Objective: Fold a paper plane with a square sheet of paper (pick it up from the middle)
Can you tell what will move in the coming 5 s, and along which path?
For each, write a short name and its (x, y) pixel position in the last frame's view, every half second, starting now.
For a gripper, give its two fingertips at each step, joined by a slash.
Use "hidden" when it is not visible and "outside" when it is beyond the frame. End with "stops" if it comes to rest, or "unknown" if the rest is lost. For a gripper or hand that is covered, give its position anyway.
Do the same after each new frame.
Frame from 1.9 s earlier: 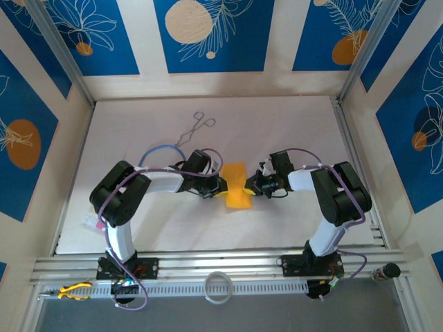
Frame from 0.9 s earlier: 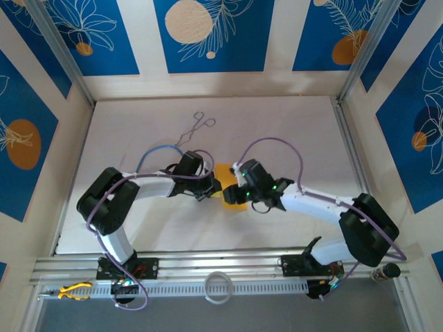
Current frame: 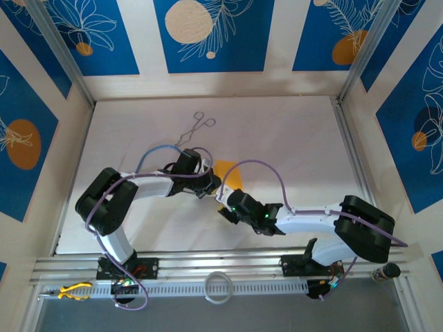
orange paper sheet: (230, 184) (230, 184) (230, 184) (230, 184) (229, 183) (226, 186) (222, 191) stops
robot's left gripper: (223, 187)/(223, 187) (223, 187)/(223, 186) (223, 186)/(223, 186) (222, 187)/(223, 187) (222, 187)/(222, 187) (209, 181)/(214, 178) (214, 169)/(218, 167) (217, 181)/(219, 180) (215, 186)/(217, 185) stops
robot's right gripper: (223, 205)/(231, 196) (225, 205)/(230, 198) (227, 204)/(231, 199) (227, 201)/(231, 197) (229, 199)/(230, 198) (229, 198)/(229, 198) (222, 204)/(223, 204) (218, 204)/(218, 204) (222, 202)/(222, 202) (224, 200)/(224, 200) (227, 199)/(227, 199)

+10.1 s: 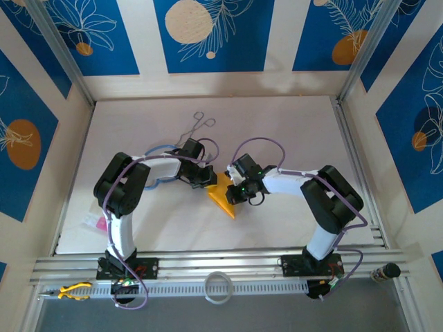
robot's left gripper: (216, 186)/(217, 185) (212, 181)/(216, 180) (217, 192)/(217, 191) (223, 195)/(223, 195) (222, 198)/(222, 198) stops
robot's right gripper: (229, 200)/(229, 200) (229, 199)/(229, 199) (229, 199)/(229, 199) (229, 199)/(229, 199) (229, 199)/(229, 199) (228, 199)/(229, 199) (228, 197)/(234, 196) (225, 209)/(225, 209) (225, 210)/(226, 210) (231, 217)/(231, 217) (224, 209)/(225, 209)

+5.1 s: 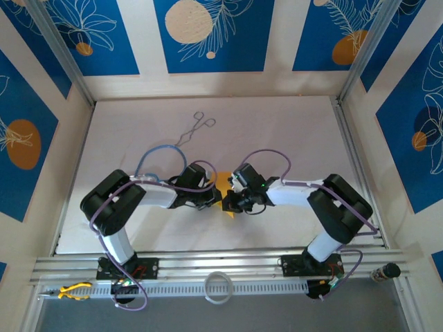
robot's left gripper: (222, 200)/(222, 200) (222, 200)/(222, 199) (222, 200)/(222, 199) (222, 199)/(222, 199) (222, 197)/(222, 197) (224, 205)/(225, 204) (219, 199)/(219, 199) (208, 191)/(208, 191) (213, 187)/(213, 187) (221, 195)/(222, 194) (221, 195)/(221, 195)
robot's right gripper: (223, 209)/(224, 209) (232, 218)/(232, 218) (231, 212)/(232, 212) (226, 206)/(227, 206) (230, 210)/(230, 210) (230, 210)/(230, 210) (231, 210)/(231, 210) (231, 210)/(231, 210) (235, 208)/(235, 208) (235, 207)/(236, 207) (224, 203)/(225, 203)

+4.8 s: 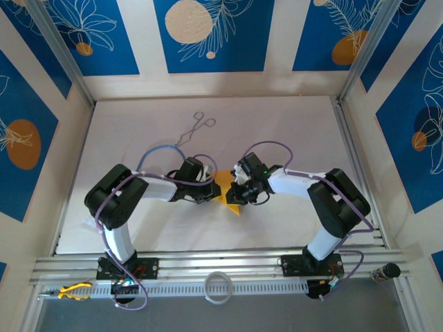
robot's left gripper: (221, 195)/(221, 195) (220, 195)/(221, 195) (220, 195)/(220, 194) (213, 194)/(216, 192) (202, 190)/(207, 187) (201, 190)/(205, 187) (199, 189)/(206, 185) (201, 189)/(208, 184) (207, 186)/(211, 182) stops
robot's right gripper: (228, 203)/(229, 203) (226, 207)/(227, 207) (241, 216)/(242, 216) (234, 195)/(239, 196) (230, 194)/(234, 194) (230, 193)/(233, 194) (232, 191)/(232, 191) (232, 188)/(232, 188) stops

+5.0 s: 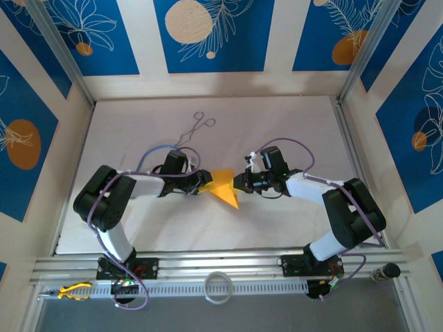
orange paper sheet: (224, 186) (224, 186) (224, 186) (225, 187) (222, 186) (217, 186) (214, 186) stops
robot's right gripper: (231, 185)/(231, 185) (231, 186)/(231, 186) (231, 184)/(231, 184) (232, 186)/(232, 186) (238, 189)/(242, 190) (227, 206)/(234, 201) (224, 200)/(230, 194) stops

